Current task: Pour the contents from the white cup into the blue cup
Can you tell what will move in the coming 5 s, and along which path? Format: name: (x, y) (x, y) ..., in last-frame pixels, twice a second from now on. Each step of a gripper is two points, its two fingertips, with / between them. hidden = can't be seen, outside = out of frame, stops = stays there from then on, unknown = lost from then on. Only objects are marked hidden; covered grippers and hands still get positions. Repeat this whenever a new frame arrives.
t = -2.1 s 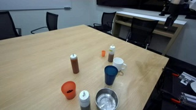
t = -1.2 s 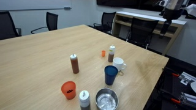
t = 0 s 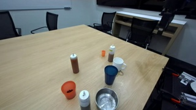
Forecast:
gripper: (163, 30)/(159, 34) (163, 30)/(159, 34) (152, 41)/(147, 46) (147, 52)/(142, 57) (147, 53)/(142, 58) (137, 61)/(133, 65) (133, 56)/(129, 62) (132, 57)/(129, 63) (132, 58)/(128, 64) (130, 60)/(126, 66) (127, 63)/(123, 69)

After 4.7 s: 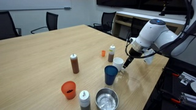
white mug: (119, 64) (118, 64) (116, 63) (118, 63) (119, 63) (121, 63) (123, 59) (125, 59) (126, 61) (126, 58) (126, 56)
gripper: (128, 62)/(124, 68) (125, 64)/(122, 69) (122, 66)/(121, 67) (121, 67)/(121, 67) (123, 69)/(123, 69) (126, 68)/(126, 69) (129, 62)/(129, 63) (132, 62)/(132, 64) (133, 61)/(134, 63) (134, 57)/(134, 59) (133, 54)/(134, 56)

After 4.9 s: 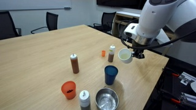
white mug: (126, 56) (124, 57) (124, 57) (124, 58) (123, 59) (121, 60) (119, 58) (116, 58) (115, 58) (114, 58) (113, 58)
gripper: (133, 54)/(134, 56) (132, 55)/(132, 57) (131, 55)/(132, 57) (131, 55)/(132, 57) (130, 57)/(131, 59) (128, 56)/(129, 58) (126, 53)/(127, 55) (122, 51)/(123, 53) (121, 52)/(122, 54) (121, 50)/(122, 52) (119, 50)/(120, 52)

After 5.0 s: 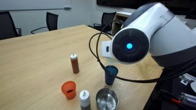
white mug: (113, 58) (113, 58) (112, 58) (112, 58) (112, 59) (112, 59) (112, 59) (114, 56) (119, 56) (128, 66) (136, 76)
gripper: (119, 50)/(120, 52) (118, 49)/(119, 50) (117, 48)/(119, 49) (118, 48)/(119, 49) (117, 48)/(119, 49) (116, 49)/(118, 50) (117, 48)/(119, 50) (119, 47)/(120, 48) (125, 49)/(126, 50) (139, 60)/(140, 62) (144, 74)/(145, 76)

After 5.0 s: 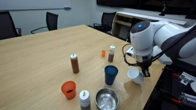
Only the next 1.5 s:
white mug: (136, 76) (129, 77) (122, 77) (121, 76)
gripper: (144, 74)/(145, 76) (138, 79)/(138, 81) (129, 79)/(128, 81) (131, 74)/(130, 81)

